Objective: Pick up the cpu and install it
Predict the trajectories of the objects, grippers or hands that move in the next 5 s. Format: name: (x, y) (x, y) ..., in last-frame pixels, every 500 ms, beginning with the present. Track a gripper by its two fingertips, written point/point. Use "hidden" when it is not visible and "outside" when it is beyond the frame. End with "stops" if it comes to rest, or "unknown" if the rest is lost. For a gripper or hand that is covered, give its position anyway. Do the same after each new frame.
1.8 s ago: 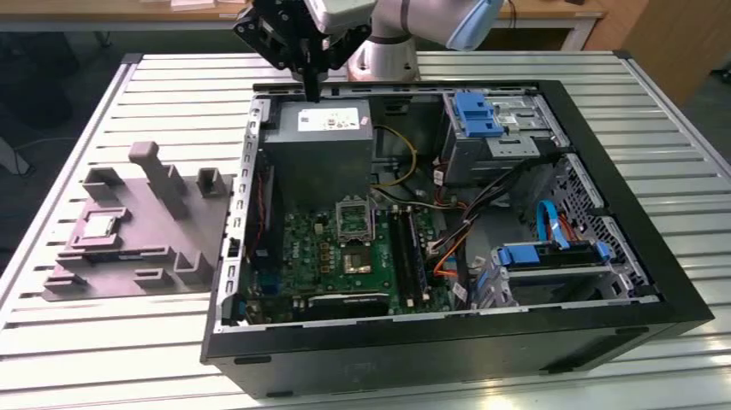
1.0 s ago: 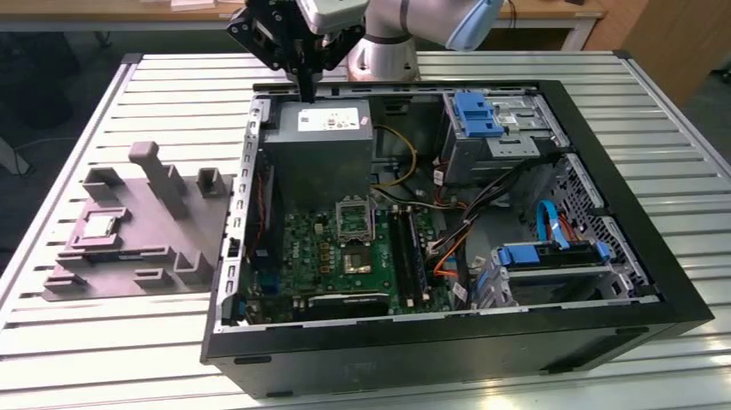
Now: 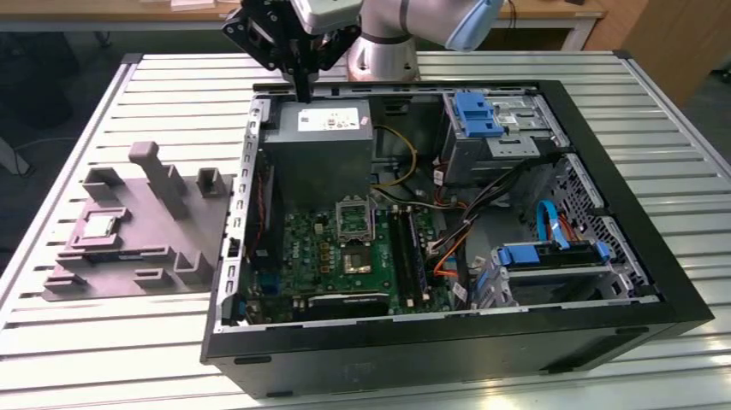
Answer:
gripper: (306, 101)/(306, 101) (303, 102)/(303, 102) (291, 102)/(290, 102) (290, 102)/(289, 102) (289, 102)/(288, 102) (288, 102)/(288, 102) (287, 102)/(287, 102) (285, 103)/(285, 103) stops

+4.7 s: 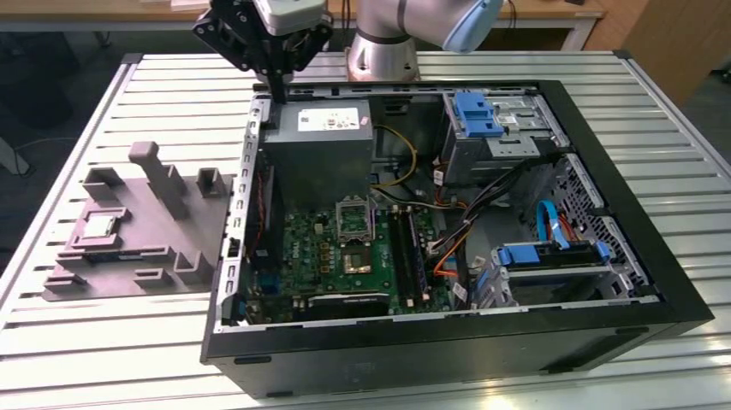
gripper: (282, 103)/(282, 103) (281, 103)/(280, 103) (278, 103)/(277, 103) (276, 103)/(275, 103) (274, 103)/(274, 103) (272, 103)/(272, 103) (271, 104)/(270, 104) stops

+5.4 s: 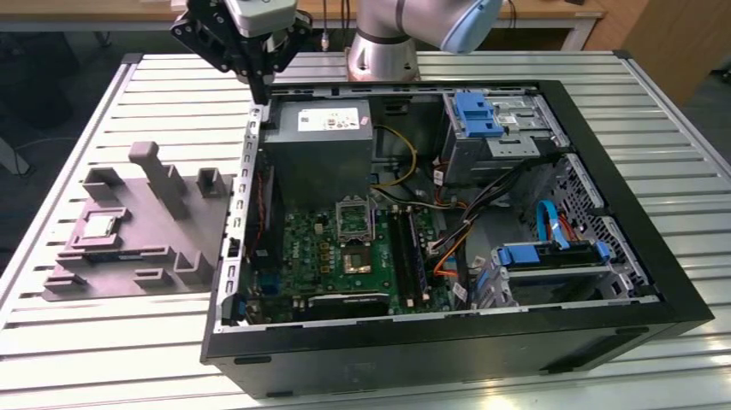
gripper: (264, 104)/(264, 104) (263, 104)/(262, 104) (262, 104)/(261, 104) (257, 105)/(256, 105) (254, 105)/(254, 105) (253, 105)/(252, 105) (252, 105)/(251, 105) stops

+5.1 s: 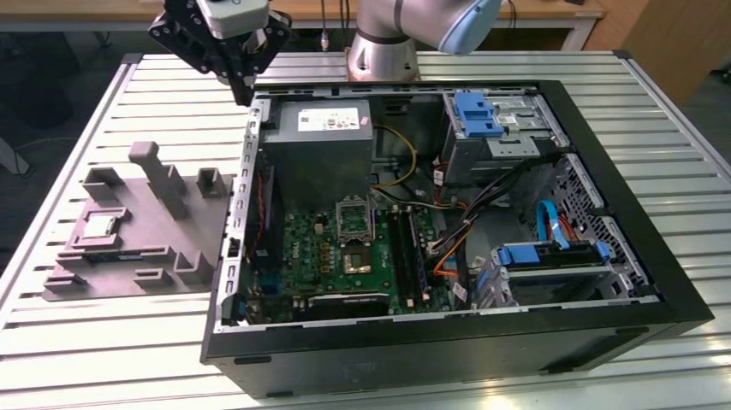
gripper: (247, 106)/(246, 106) (245, 106)/(244, 106) (242, 106)/(242, 106) (240, 106)/(239, 106) (238, 106)/(237, 106) (235, 107)/(234, 107) (230, 107)/(229, 107) (226, 107)/(226, 107) (224, 107)/(223, 107) stops

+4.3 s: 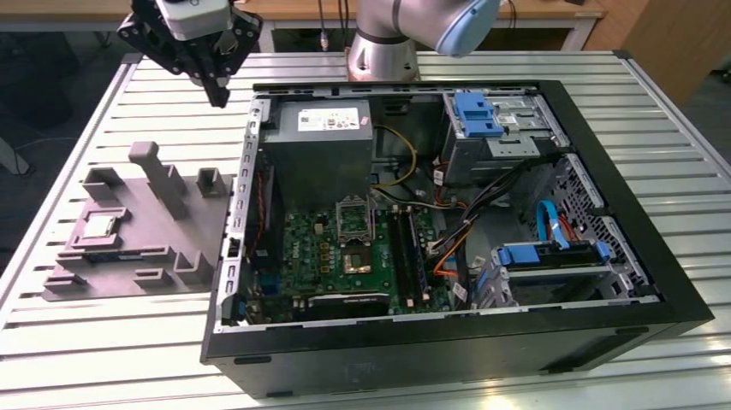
gripper: (222, 107)/(222, 107) (220, 108)/(220, 108) (218, 108)/(218, 108) (217, 108)/(216, 108) (216, 108)/(215, 108) (214, 108)/(214, 108) (213, 108)/(212, 108) (211, 109)/(211, 109) stops

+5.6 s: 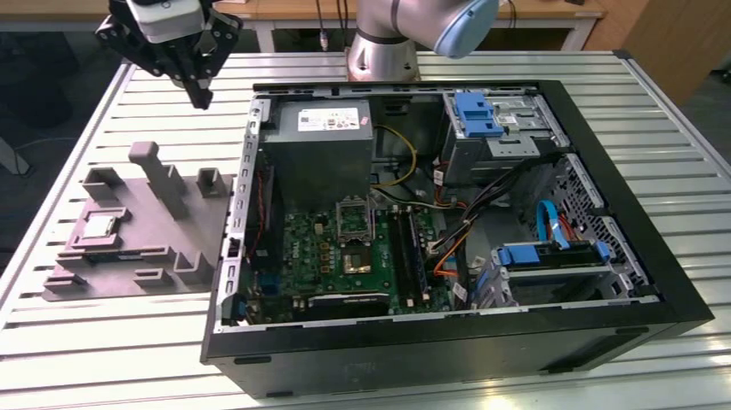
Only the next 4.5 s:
gripper: (205, 109)/(204, 109) (203, 110)/(203, 110) (202, 110)/(201, 110) (200, 110)/(200, 110) (199, 110)/(198, 110) (197, 110)/(196, 110) (195, 111)/(194, 111) (193, 111)/(193, 111) stops

